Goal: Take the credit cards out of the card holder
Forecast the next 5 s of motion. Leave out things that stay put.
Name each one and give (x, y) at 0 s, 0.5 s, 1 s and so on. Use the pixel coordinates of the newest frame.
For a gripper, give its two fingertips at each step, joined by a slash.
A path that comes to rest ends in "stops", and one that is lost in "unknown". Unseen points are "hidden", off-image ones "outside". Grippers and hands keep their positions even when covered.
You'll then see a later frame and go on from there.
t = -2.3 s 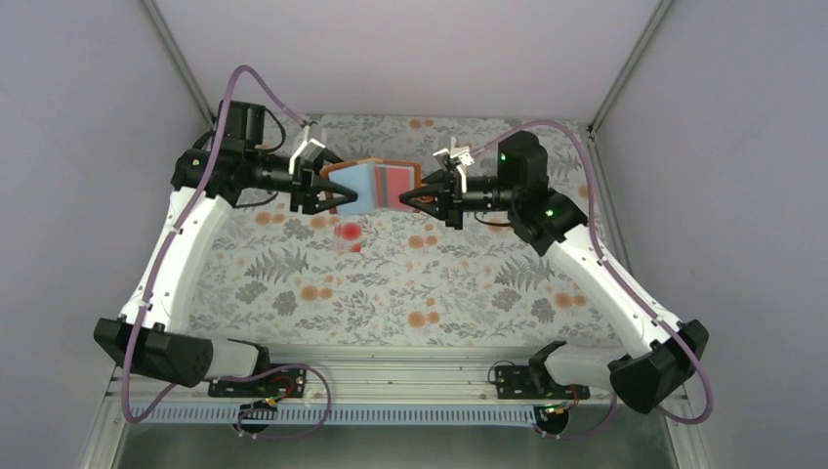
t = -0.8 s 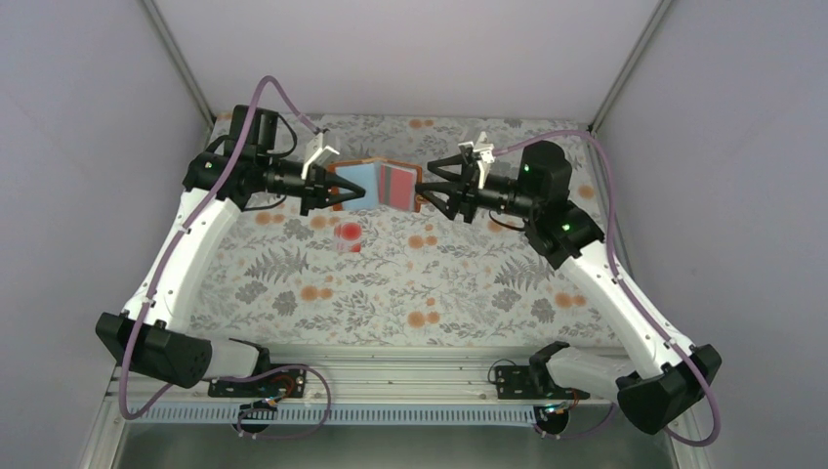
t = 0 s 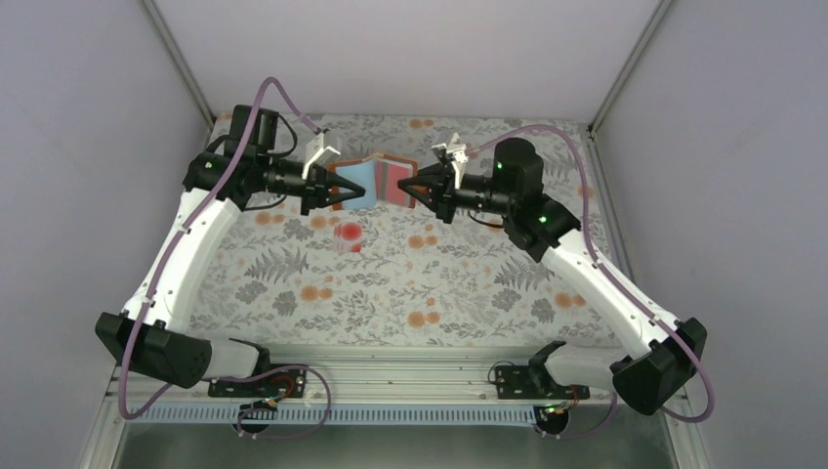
robot's right gripper: (399, 181)/(400, 179) (393, 210)/(400, 184) (423, 201)/(440, 171) (405, 227)/(410, 189) (398, 216)/(408, 181) (401, 212)/(412, 175) (405, 201)/(414, 175) (399, 190)/(403, 179) (404, 165)/(406, 163) (388, 195)/(391, 182) (377, 198)/(379, 187)

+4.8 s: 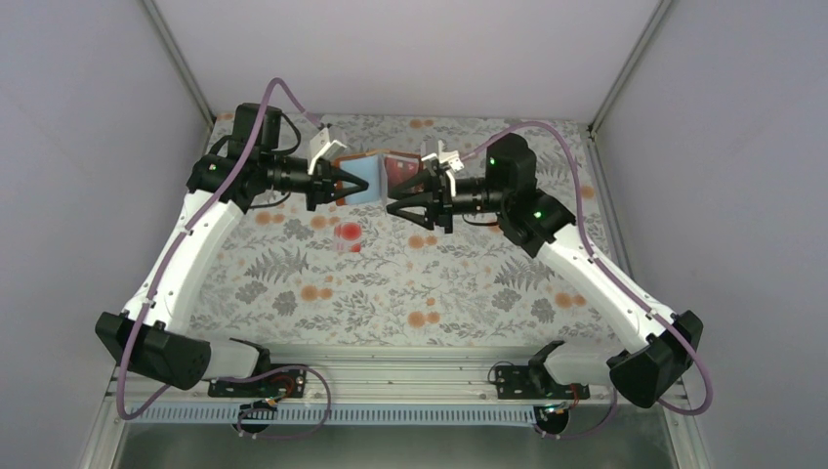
brown card holder with blue sleeves: (378, 178) (364, 180) (379, 186) (377, 193) (378, 194) (380, 194) stops
red and white credit card: (386, 180) (369, 181) (370, 195) (367, 205) (371, 205) (375, 205) (383, 200) (383, 196) (380, 200) stops
robot's left gripper: (367, 183)/(367, 184) (368, 186)/(368, 187) (368, 195)/(368, 196) (367, 203)/(367, 204) (367, 202)/(367, 203) (367, 202)/(367, 204) (368, 202)/(367, 203) (369, 198)/(366, 212) (371, 201)/(371, 202) stops
robot's right gripper: (387, 207)/(388, 194) (352, 210)/(355, 195) (388, 207)/(391, 192) (380, 210)/(381, 203) (386, 205)/(386, 205) (388, 206)/(388, 205) (400, 195)/(400, 194) (400, 192)/(400, 191) (393, 200)/(393, 200) (397, 207)/(398, 196) (395, 199)/(395, 199)

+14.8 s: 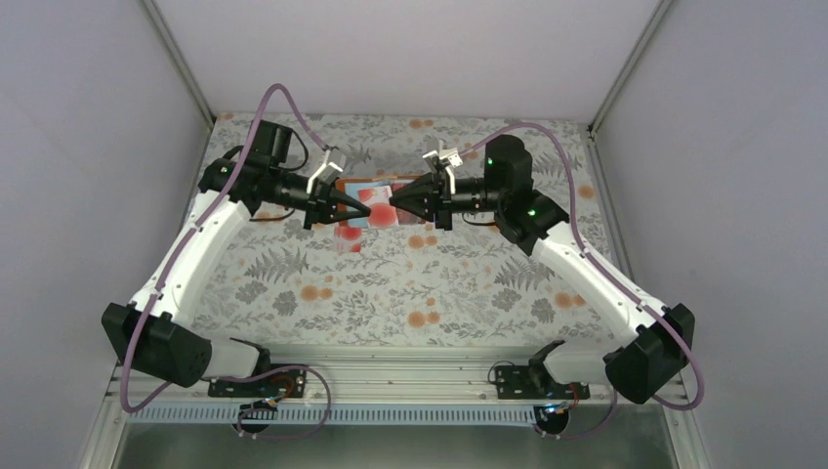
brown card holder with blue sleeves: (383, 201) (384, 202) (384, 202) (385, 203) (352, 186) (299, 159) stops
red and white credit card: (378, 207) (382, 207) (386, 206) (388, 207) (395, 198) (398, 185) (349, 229) stops
robot's left gripper: (370, 209)/(370, 210) (372, 209)/(371, 211) (371, 210)/(371, 211) (372, 210)/(371, 211) (349, 202)/(349, 203) (289, 169)/(290, 169) stops
robot's right gripper: (391, 198)/(391, 197) (394, 199)/(395, 198) (400, 196)/(400, 195) (397, 206)/(397, 202) (415, 190)/(415, 190) (404, 185)/(404, 186) (354, 227)/(354, 227) stops

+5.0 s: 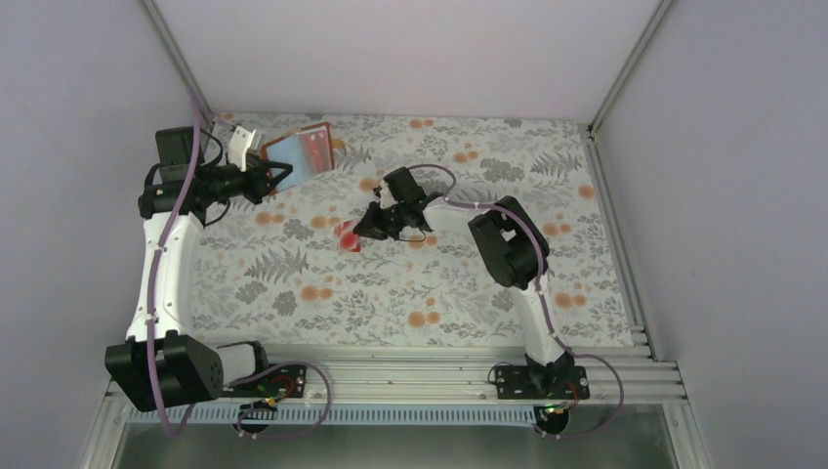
brown card holder with blue sleeves: (298, 158) (303, 161) (326, 178) (327, 184) (329, 173) (331, 176) (333, 182) stops
robot's left gripper: (289, 166)/(290, 166) (294, 169)/(295, 170) (315, 185)/(315, 186) (318, 196)/(318, 197) (316, 166)/(328, 198) (303, 155)/(322, 184) (322, 182)/(323, 187) (323, 199)/(323, 200) stops
robot's right gripper: (355, 230)/(357, 231) (350, 217)/(374, 226) (384, 177)/(400, 141) (362, 190)/(362, 188) (359, 184)/(360, 183) (369, 190)/(370, 189) (371, 195)/(371, 194) (377, 193)/(381, 173) (357, 193)/(361, 175) (373, 201)/(377, 175) (379, 193)/(385, 172)

